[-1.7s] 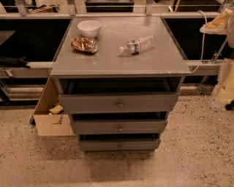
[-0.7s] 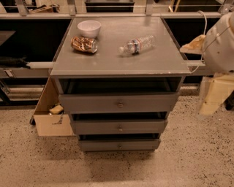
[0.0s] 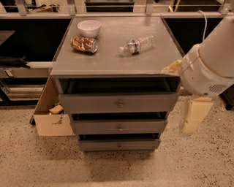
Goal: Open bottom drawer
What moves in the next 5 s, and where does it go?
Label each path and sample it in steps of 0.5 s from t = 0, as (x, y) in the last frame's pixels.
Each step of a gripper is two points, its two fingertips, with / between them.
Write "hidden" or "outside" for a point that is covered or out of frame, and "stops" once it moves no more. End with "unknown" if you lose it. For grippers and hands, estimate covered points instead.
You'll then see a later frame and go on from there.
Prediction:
robot gripper with yellow fingers: (162, 72)/(185, 135) (154, 82)/(177, 145) (152, 90)/(173, 149) (153, 98)/(170, 151) (154, 106)/(167, 153) (146, 111)/(157, 156) (147, 117)/(157, 160) (149, 123)/(159, 164) (148, 129)/(157, 167) (146, 134)/(155, 170) (144, 137)/(152, 171)

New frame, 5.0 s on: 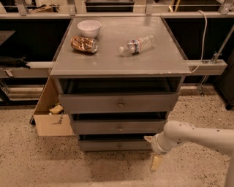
grey drawer with round knob: (120, 140) (120, 140) (120, 140) (120, 140) (120, 140) (120, 140) (120, 140) (120, 140) (120, 140) (120, 143) (120, 146)
robot gripper with yellow fingers: (144, 137)/(152, 171) (145, 138)/(152, 171) (145, 141)/(152, 171) (145, 142)/(151, 170) (141, 140)/(148, 167) (141, 138)/(146, 164) (140, 137)/(144, 163) (141, 136)/(144, 160) (140, 136)/(141, 156) (140, 140)/(140, 154) (140, 145)/(140, 154)

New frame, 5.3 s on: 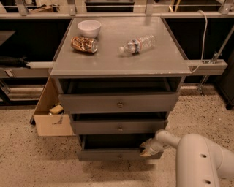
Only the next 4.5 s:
grey drawer with round knob: (120, 147) (120, 147) (120, 147) (120, 147) (120, 147) (120, 147) (120, 148) (120, 152) (120, 155) (120, 157)
robot gripper with yellow fingers: (140, 146)/(140, 155) (140, 146)/(140, 155) (140, 144)/(141, 158) (140, 142)/(142, 162) (139, 139)/(143, 166) (139, 144)/(144, 171) (140, 148)/(144, 172) (140, 153)/(143, 171) (139, 154)/(146, 178) (139, 154)/(147, 183)

